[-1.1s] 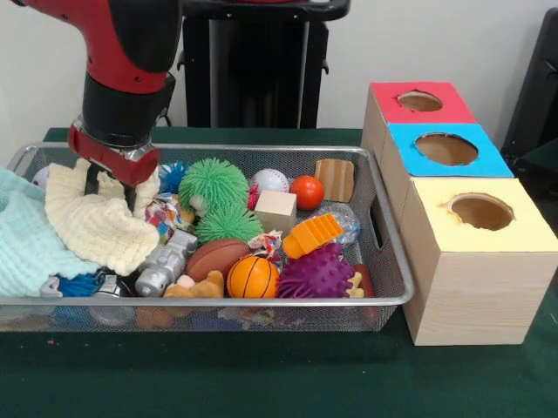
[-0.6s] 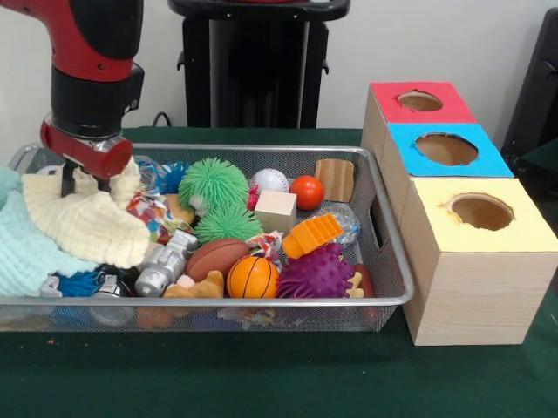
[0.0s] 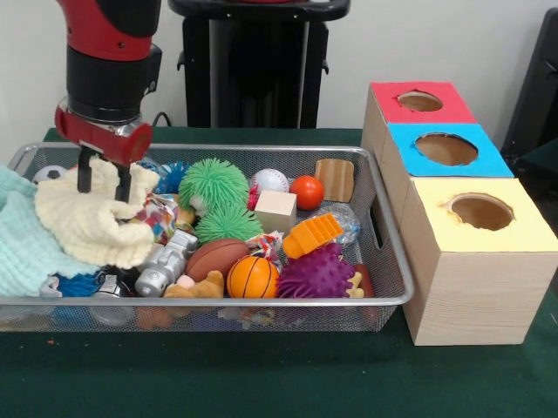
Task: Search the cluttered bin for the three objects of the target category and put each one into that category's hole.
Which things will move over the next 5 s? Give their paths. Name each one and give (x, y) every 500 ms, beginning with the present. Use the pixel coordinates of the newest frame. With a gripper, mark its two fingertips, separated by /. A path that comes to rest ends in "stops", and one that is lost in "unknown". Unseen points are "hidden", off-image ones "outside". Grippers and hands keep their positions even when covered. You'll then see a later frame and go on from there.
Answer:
gripper: (108, 207)/(81, 195) (128, 198)/(99, 186) (143, 169)/(112, 157) (170, 167)/(140, 156) (222, 189)/(192, 181) (283, 203)/(252, 197) (333, 214)/(302, 209) (345, 228)/(314, 223) (343, 237)/(314, 232) (336, 240)/(309, 234) (320, 250)/(294, 243)

